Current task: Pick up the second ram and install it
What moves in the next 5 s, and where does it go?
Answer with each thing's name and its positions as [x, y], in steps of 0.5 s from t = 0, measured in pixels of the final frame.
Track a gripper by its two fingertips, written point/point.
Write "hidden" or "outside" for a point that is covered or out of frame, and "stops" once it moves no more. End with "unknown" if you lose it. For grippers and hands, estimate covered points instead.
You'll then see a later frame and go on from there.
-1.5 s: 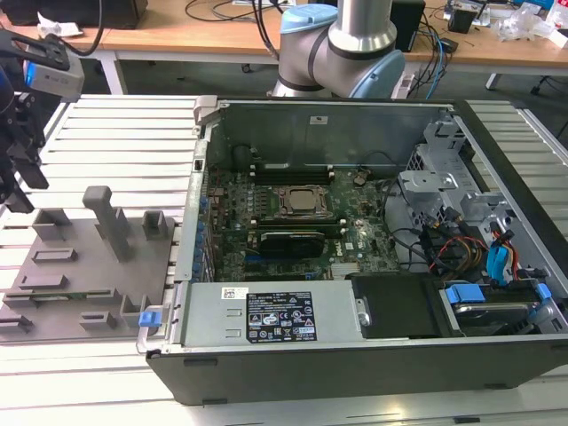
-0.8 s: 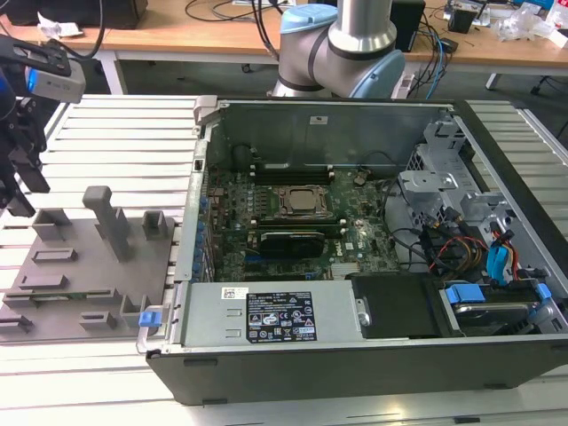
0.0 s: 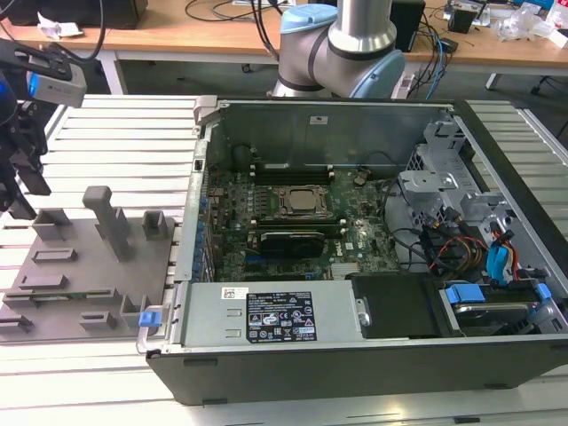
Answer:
black two-finger gripper: [45, 193]/[31, 217] [46, 197]/[32, 221] [47, 200]/[33, 224] [48, 203]/[34, 227] [48, 206]/[35, 231] [49, 208]/[35, 233] [49, 211]/[36, 236] [50, 214]/[37, 239] [51, 218]/[38, 243] [52, 221]/[39, 246] [53, 224]/[40, 248]

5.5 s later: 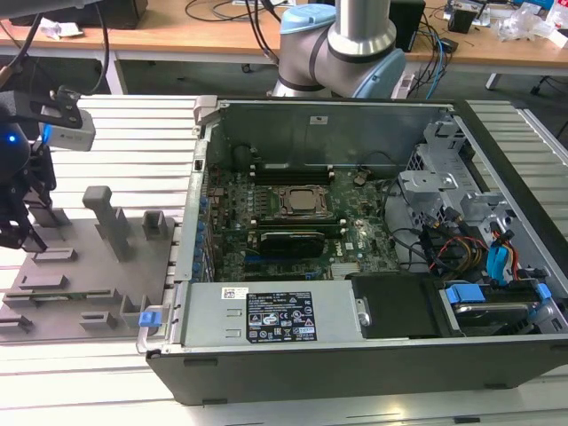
black two-finger gripper: [53, 226]/[41, 251] [54, 230]/[41, 254] [54, 233]/[42, 258] [55, 236]/[43, 261] [56, 239]/[43, 265] [57, 243]/[44, 268] [57, 246]/[45, 272] [58, 249]/[46, 275] [59, 251]/[48, 278] [60, 254]/[49, 280] [62, 257]/[51, 282]

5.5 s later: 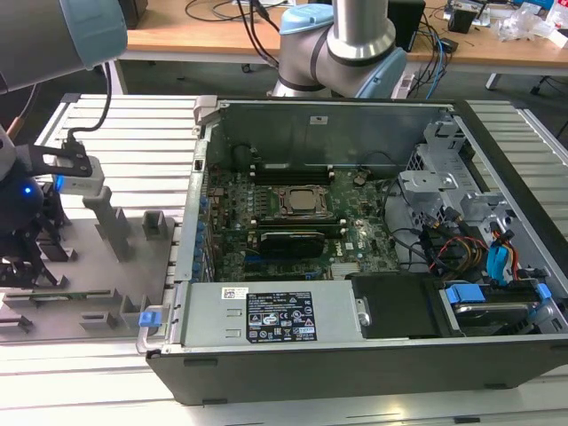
black two-finger gripper: [63, 259]/[52, 284] [63, 261]/[53, 286] [65, 263]/[54, 288] [66, 266]/[56, 290] [68, 270]/[58, 294] [69, 274]/[61, 298] [71, 279]/[62, 304] [70, 284]/[61, 308] [68, 287]/[59, 311] [66, 294]/[62, 304] [65, 296]/[63, 301]

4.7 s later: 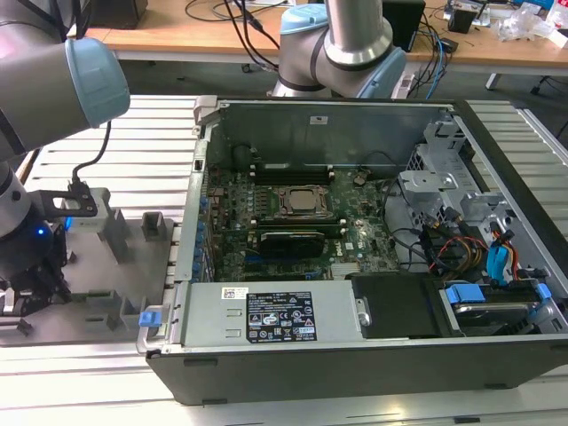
green RAM stick: [60, 298] [60, 298] [60, 298] [58, 297] [57, 296] [55, 294] [53, 292] [50, 288] [47, 284] [43, 280] [40, 276]
black two-finger gripper: [65, 296]/[63, 301] [65, 296]/[63, 301] [64, 296]/[63, 300] [64, 295]/[62, 299] [63, 293]/[61, 298] [62, 292]/[60, 296] [60, 289]/[58, 294] [56, 285]/[55, 290] [53, 281]/[51, 285] [50, 277]/[48, 281] [47, 273]/[45, 277]

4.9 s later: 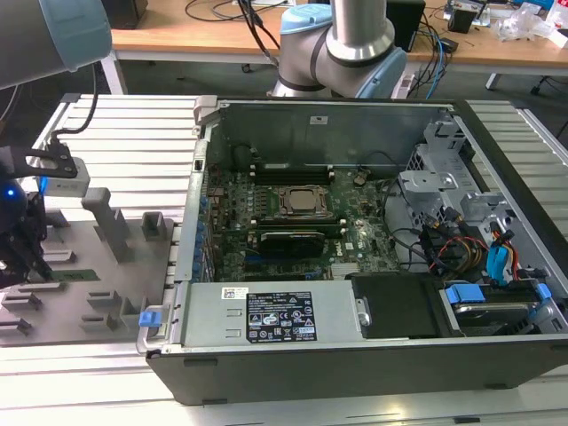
green RAM stick: [41, 277] [39, 274] [37, 272] [35, 269] [33, 267] [32, 264] [30, 262] [28, 259] [26, 257] [23, 253] [19, 249]
black two-finger gripper: [47, 273]/[45, 278] [45, 271]/[43, 275] [43, 268]/[41, 273] [41, 266]/[39, 270] [39, 263]/[37, 268] [37, 261]/[35, 265] [35, 258]/[33, 263] [33, 256]/[31, 260] [31, 253]/[29, 258] [27, 249]/[25, 254] [23, 245]/[22, 250]

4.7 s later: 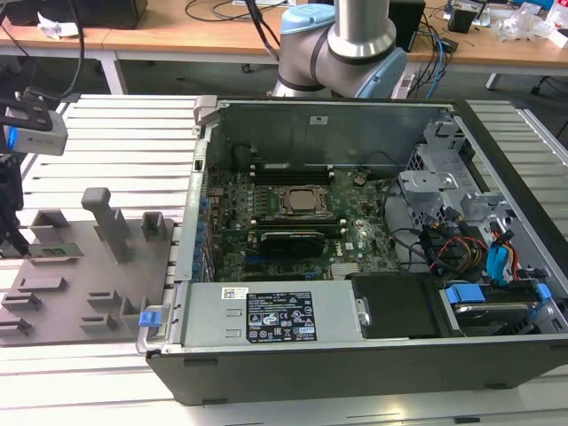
green RAM stick: [21, 251] [18, 247] [14, 242] [9, 235] [6, 229] [4, 223] [1, 217] [0, 210] [0, 202] [0, 195] [0, 187]
black two-finger gripper: [26, 248]/[24, 252] [22, 244]/[20, 248] [17, 238]/[15, 243] [11, 232]/[9, 236] outside outside outside outside outside outside outside

